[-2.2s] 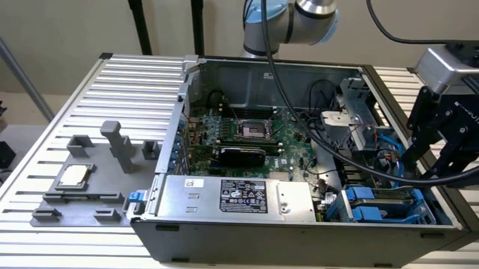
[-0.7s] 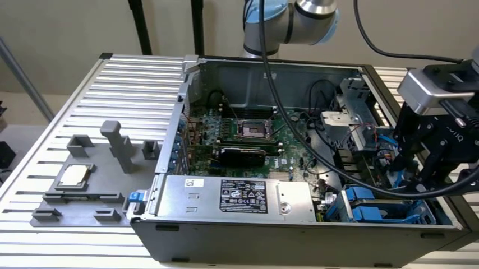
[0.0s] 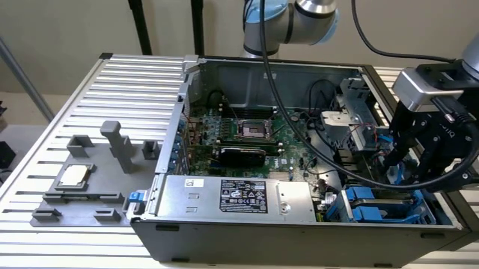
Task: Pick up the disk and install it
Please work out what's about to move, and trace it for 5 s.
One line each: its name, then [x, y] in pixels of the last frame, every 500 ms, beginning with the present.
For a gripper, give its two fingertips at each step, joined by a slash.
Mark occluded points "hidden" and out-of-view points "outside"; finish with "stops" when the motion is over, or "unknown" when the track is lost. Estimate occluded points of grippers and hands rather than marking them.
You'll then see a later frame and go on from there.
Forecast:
black two-finger gripper: [380, 169]/[404, 191] [374, 162]/[400, 191] [368, 158]/[395, 192] [364, 157]/[391, 193] [376, 151]/[405, 188] [388, 145]/[419, 183] [400, 139]/[433, 178] [411, 144]/[442, 186] [418, 157]/[446, 203] [424, 173]/[450, 217] [426, 177]/[452, 220]

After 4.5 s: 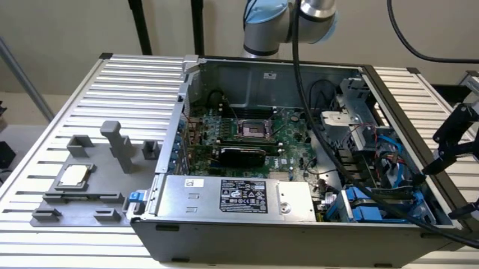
black two-finger gripper: [424, 173]/[450, 217] [426, 177]/[452, 220] [429, 180]/[454, 223] [425, 180]/[449, 222] [417, 180]/[439, 221] [408, 179]/[427, 218] [406, 178]/[424, 214] [405, 178]/[422, 210] [403, 178]/[420, 206] [402, 178]/[418, 202] [402, 180]/[414, 202]

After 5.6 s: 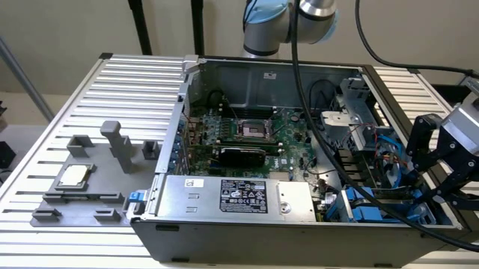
black two-finger gripper: [402, 182]/[413, 201] [402, 183]/[411, 198] [403, 185]/[409, 195] [403, 184]/[407, 190] [402, 179]/[406, 185] [395, 176]/[399, 183] [388, 174]/[392, 181] [384, 172]/[388, 179] [382, 171]/[386, 178] stops

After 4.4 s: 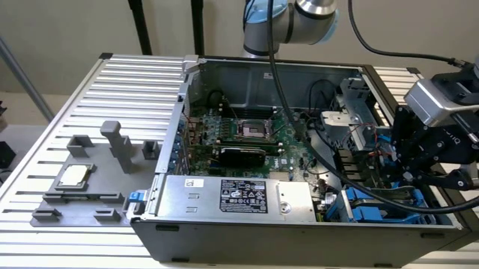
black two-finger gripper: [381, 171]/[385, 178] [380, 171]/[384, 178] [380, 172]/[384, 178] [380, 173]/[384, 180] [381, 175]/[384, 181] [381, 176]/[385, 183] [382, 178]/[385, 185] stops

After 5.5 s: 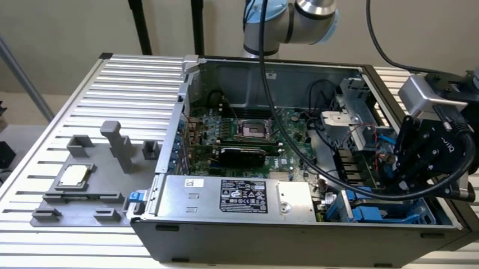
black two-finger gripper: [382, 180]/[386, 187] [383, 180]/[387, 187] [383, 181]/[387, 188] [382, 182]/[386, 188] [382, 182]/[386, 189] [383, 182]/[387, 189] [391, 173]/[395, 179] [398, 164]/[402, 170] [397, 159]/[401, 166] [393, 157]/[396, 164] [391, 158]/[395, 165]

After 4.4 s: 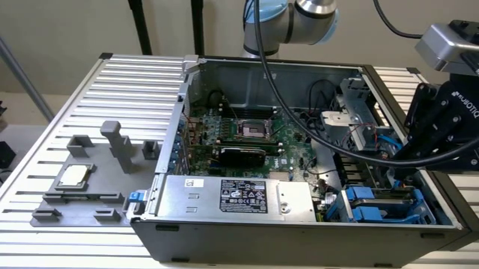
black two-finger gripper: [393, 157]/[397, 164] [392, 158]/[395, 165] [390, 159]/[394, 166] [389, 161]/[393, 168] [388, 163]/[392, 170] [386, 165]/[389, 172] [383, 167]/[387, 174] [381, 169]/[385, 176] [378, 171]/[382, 177] [379, 174]/[382, 181] [379, 179]/[383, 185]

